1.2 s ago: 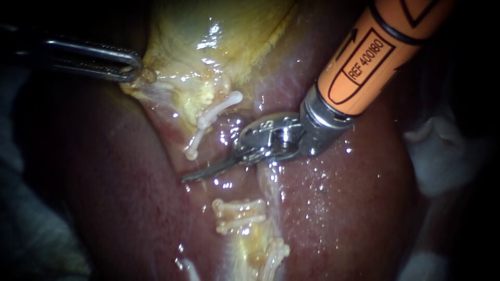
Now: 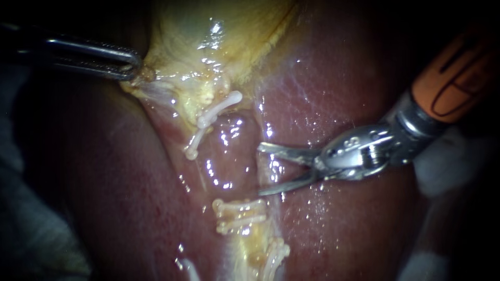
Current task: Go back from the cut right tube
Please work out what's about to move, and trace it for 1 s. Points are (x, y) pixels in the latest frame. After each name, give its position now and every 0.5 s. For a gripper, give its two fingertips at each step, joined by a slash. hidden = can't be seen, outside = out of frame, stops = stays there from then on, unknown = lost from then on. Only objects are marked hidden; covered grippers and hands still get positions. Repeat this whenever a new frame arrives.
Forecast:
yellow-green gallbladder with white clips: (211, 53) (216, 54) (227, 56)
left gripper: (141, 62)/(134, 77) (153, 68)/(146, 84) (178, 82)/(173, 98)
right gripper: (259, 146)/(257, 194) (296, 135)/(294, 184) (303, 133)/(302, 182)

